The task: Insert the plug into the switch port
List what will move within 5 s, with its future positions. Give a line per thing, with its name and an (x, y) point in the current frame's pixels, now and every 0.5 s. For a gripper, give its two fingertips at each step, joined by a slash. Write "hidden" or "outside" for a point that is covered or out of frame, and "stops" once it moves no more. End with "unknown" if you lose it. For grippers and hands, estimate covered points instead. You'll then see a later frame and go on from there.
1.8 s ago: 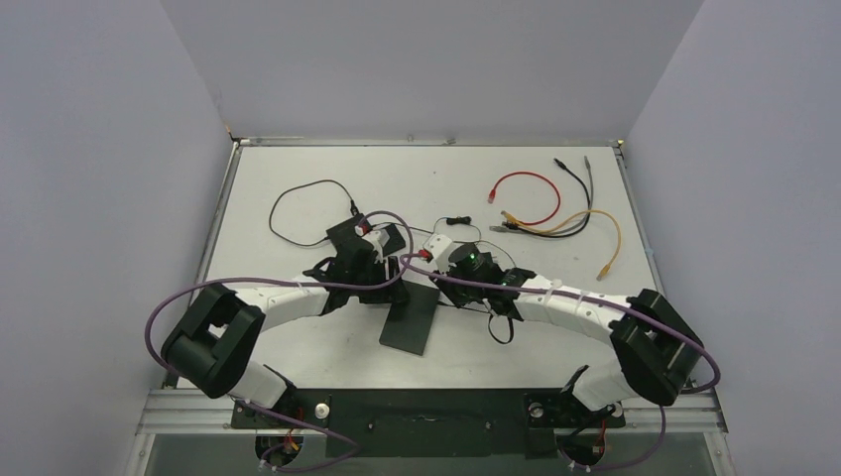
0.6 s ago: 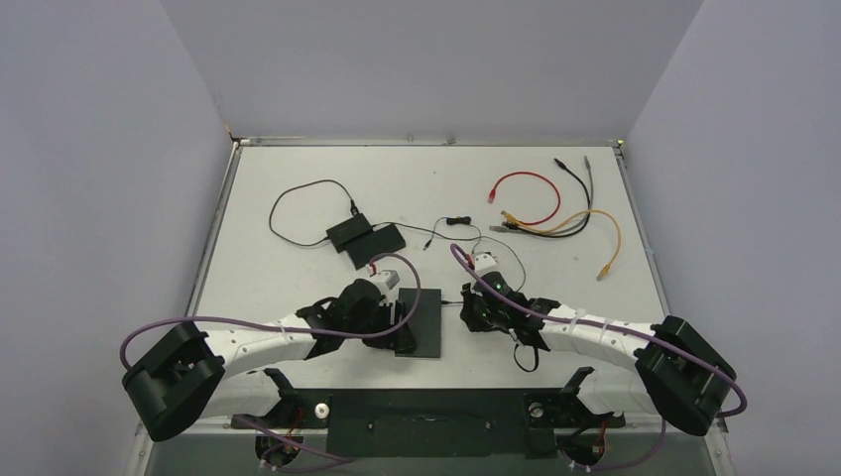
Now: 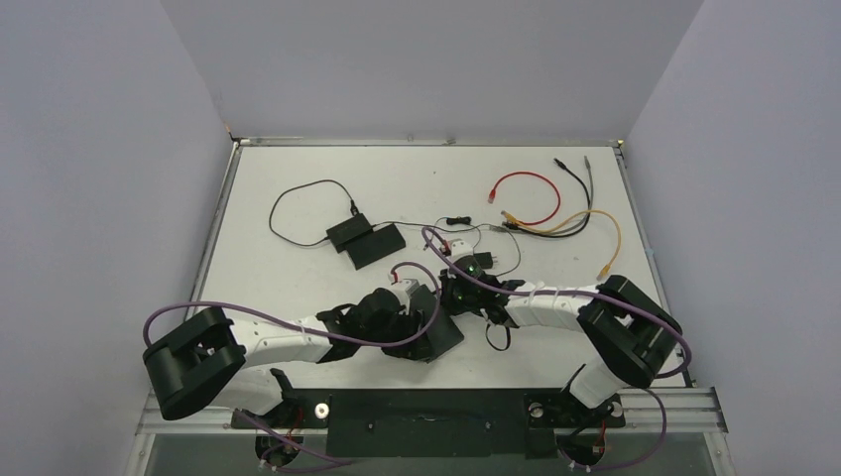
black network switch: (430, 325) (432, 319) (435, 313) (438, 308) (436, 306) (435, 305) (435, 306) (440, 311) (431, 313) (418, 311) (417, 310)
small black power adapter: (482, 260) (482, 259) (481, 259) (481, 258) (481, 258) (481, 258) (481, 258) (481, 258) (472, 259) (463, 260) (461, 260)
robot's left gripper: (420, 350)/(436, 353) (448, 335)/(463, 338) (454, 321)/(468, 327) (421, 284)/(439, 287) (435, 271)/(453, 274) (426, 268)/(444, 270) (427, 271)/(444, 273) (423, 289)/(439, 291) (405, 319)/(422, 320) (384, 338)/(401, 338) (374, 341)/(394, 342)
robot's right gripper: (440, 303)/(440, 303) (434, 279)/(434, 279) (468, 275)/(468, 275) (467, 320)/(467, 320) (453, 341)/(453, 341) (450, 350)/(450, 350) (453, 340)/(453, 340) (462, 331)/(462, 331) (452, 328)/(452, 328) (441, 317)/(441, 317) (484, 266)/(498, 266)

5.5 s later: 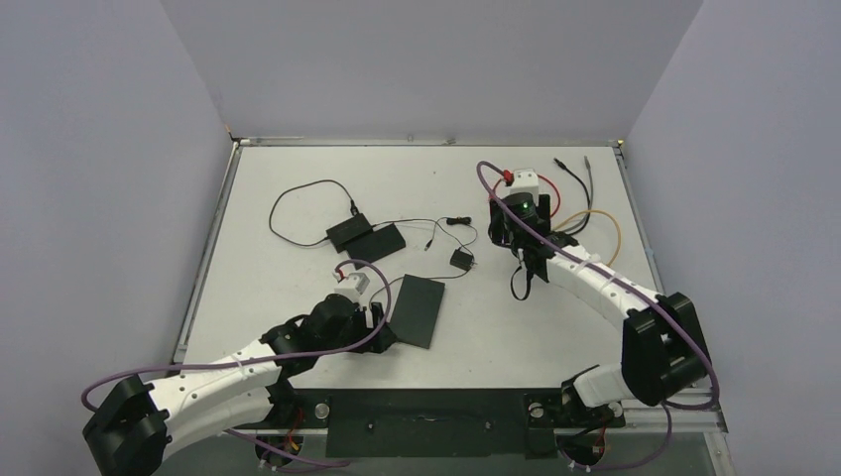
yellow ethernet cable: (578, 230) (578, 230) (578, 230) (577, 232) (565, 234) (548, 234) (523, 261) (490, 308) (468, 344) (461, 340) (460, 335)
robot's left gripper: (374, 335)/(396, 337) (373, 334)/(395, 336) (374, 334)/(395, 336) (373, 334)/(395, 336) (376, 328)/(396, 330) (378, 317)/(399, 321) (382, 292)/(402, 300) (383, 282)/(397, 299) (387, 291)/(393, 318) (393, 293)/(402, 312) (396, 295)/(407, 307)
robot's right gripper: (504, 225)/(531, 224) (511, 229)/(532, 218) (512, 227)/(525, 219) (517, 219)/(518, 219) (529, 194)/(529, 193) (524, 160)/(525, 160) (514, 185)/(515, 185) (463, 260)/(463, 259) (433, 333)/(433, 332) (415, 315)/(415, 314) (406, 316)/(407, 315)

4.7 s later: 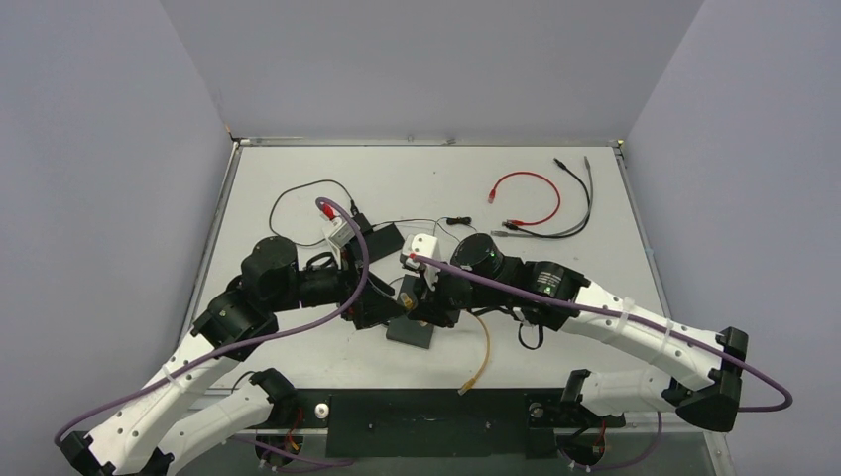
yellow ethernet cable: (460, 334) (459, 336) (458, 337) (460, 343) (463, 363) (458, 373) (456, 370) (470, 373) (461, 365) (451, 363) (451, 364)
robot's left gripper: (395, 292)/(406, 308) (396, 297)/(405, 307) (398, 299)/(402, 303) (399, 302)/(399, 303) (395, 327)/(395, 327) (391, 341)/(391, 341) (391, 329)/(387, 348) (384, 299)/(391, 314) (390, 310)/(401, 317) (392, 312)/(400, 318) (392, 318)/(396, 320)
robot's right gripper: (410, 315)/(410, 314) (405, 315)/(405, 314) (402, 318)/(402, 317) (403, 324)/(406, 316) (408, 353)/(406, 337) (394, 363)/(392, 357) (392, 359)/(391, 357) (406, 343)/(406, 342) (409, 322)/(409, 320) (403, 321)/(403, 320) (401, 321)/(401, 320)

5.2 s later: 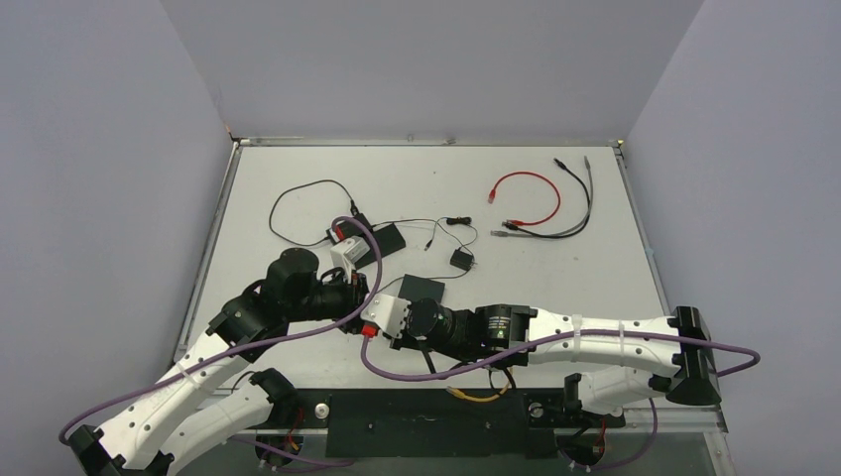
yellow ethernet cable: (451, 364) (451, 364) (457, 368) (464, 372) (465, 376) (463, 382) (462, 384) (460, 380) (467, 379) (483, 384) (466, 419)
robot's left gripper: (391, 320)/(393, 321) (391, 322)/(392, 323) (392, 323)/(393, 324) (389, 329)/(389, 331) (390, 334)/(390, 336) (388, 339)/(388, 340) (387, 339)/(387, 341) (387, 340)/(387, 341) (387, 329)/(387, 342) (376, 308)/(381, 321) (363, 285)/(372, 294)
robot's right gripper: (401, 322)/(402, 321) (400, 325)/(401, 324) (415, 332)/(418, 318) (416, 344)/(418, 324) (400, 340)/(401, 320) (396, 343)/(396, 324) (394, 349)/(394, 331) (392, 341)/(392, 339) (398, 335)/(398, 333) (423, 337)/(423, 335) (396, 375)/(396, 373)

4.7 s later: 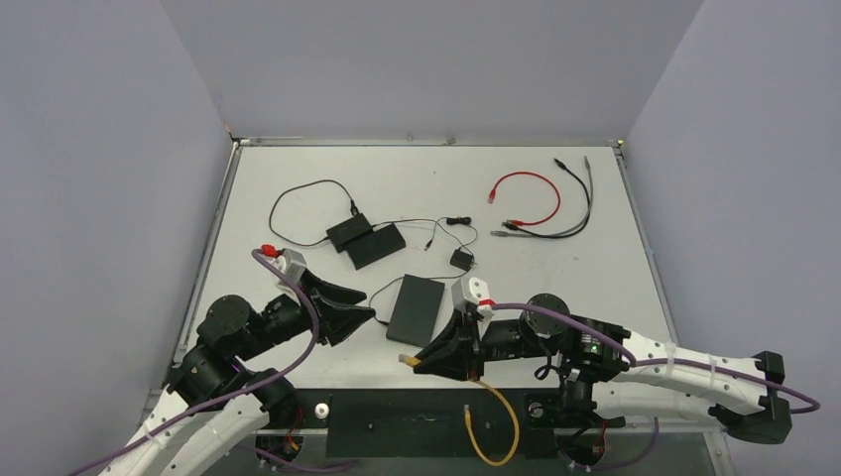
yellow ethernet cable: (478, 409) (456, 429) (474, 422) (469, 411) (458, 413) (448, 416) stops
robot's left gripper: (367, 296)/(374, 308) (364, 281)/(374, 288) (376, 281)/(387, 285) (381, 292)/(393, 293) (378, 306)/(391, 306) (383, 311)/(396, 310) (386, 304)/(398, 304) stops
robot's right gripper: (414, 365)/(414, 363) (393, 390)/(392, 389) (418, 374)/(418, 372) (445, 342)/(446, 341) (442, 337)/(443, 336) (443, 341)/(445, 340) (436, 340)/(437, 339) (426, 339)/(426, 337) stops

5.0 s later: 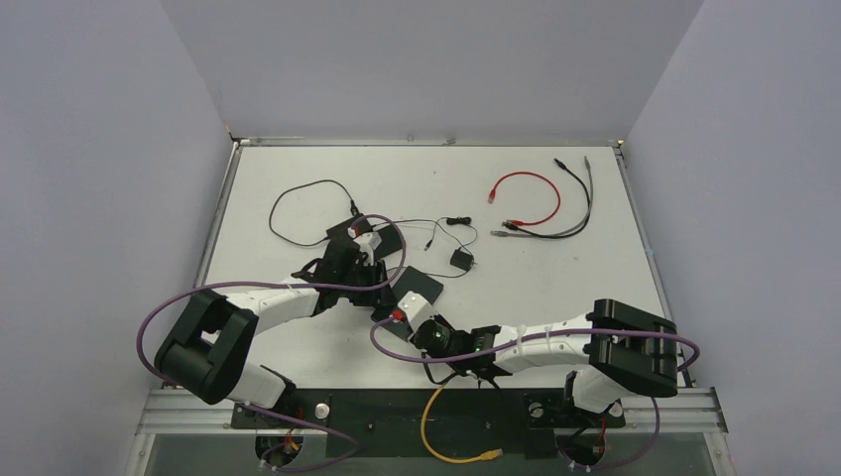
black network switch: (407, 302) (407, 302) (407, 302) (407, 302) (407, 303) (407, 304) (407, 304) (405, 308) (400, 318) stops
robot's left gripper: (387, 300)/(397, 300) (388, 300)/(397, 300) (388, 300)/(397, 300) (388, 300)/(397, 300) (388, 301)/(397, 301) (388, 302)/(397, 303) (389, 304)/(398, 305) (388, 310)/(396, 310) (379, 323)/(396, 324) (369, 316)/(389, 316) (363, 310)/(383, 311)
robot's right gripper: (427, 334)/(428, 333) (425, 336)/(426, 335) (425, 334)/(426, 333) (424, 334)/(425, 333) (423, 333)/(424, 332) (423, 332)/(423, 330) (424, 331)/(424, 330) (426, 332)/(427, 330) (418, 350)/(419, 348) (415, 349)/(420, 342) (448, 287)/(475, 277)

